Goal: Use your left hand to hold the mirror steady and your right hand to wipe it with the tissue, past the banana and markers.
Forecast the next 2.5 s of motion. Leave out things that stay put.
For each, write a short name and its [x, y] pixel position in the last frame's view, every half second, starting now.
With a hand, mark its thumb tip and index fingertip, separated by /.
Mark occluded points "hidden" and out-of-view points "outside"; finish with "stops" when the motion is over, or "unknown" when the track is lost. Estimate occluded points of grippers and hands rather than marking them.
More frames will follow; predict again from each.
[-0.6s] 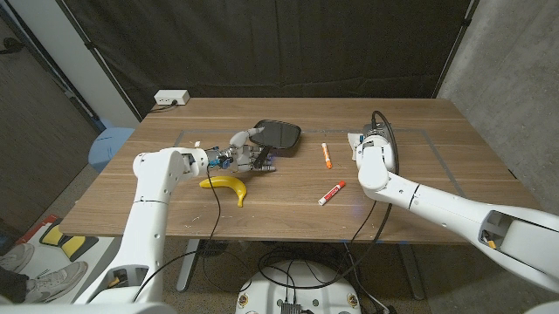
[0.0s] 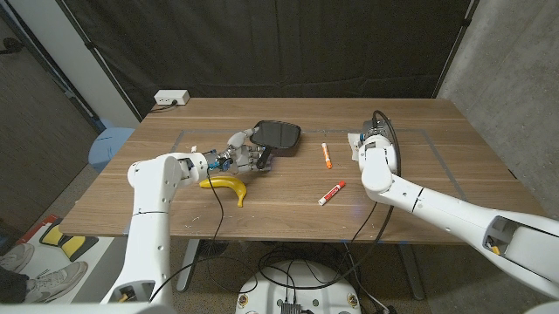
left robot hand: [259, 128]/[270, 154] [248, 127]/[256, 146] [237, 131]/[240, 139] [231, 120]/[230, 118] [226, 105]/[221, 94] [223, 92]/[214, 74]
right robot hand: [362, 140]/[367, 136] [363, 136]/[367, 131] [363, 132]/[365, 124] [363, 126]/[361, 116] [363, 119]/[355, 109] [363, 114]/[351, 103]

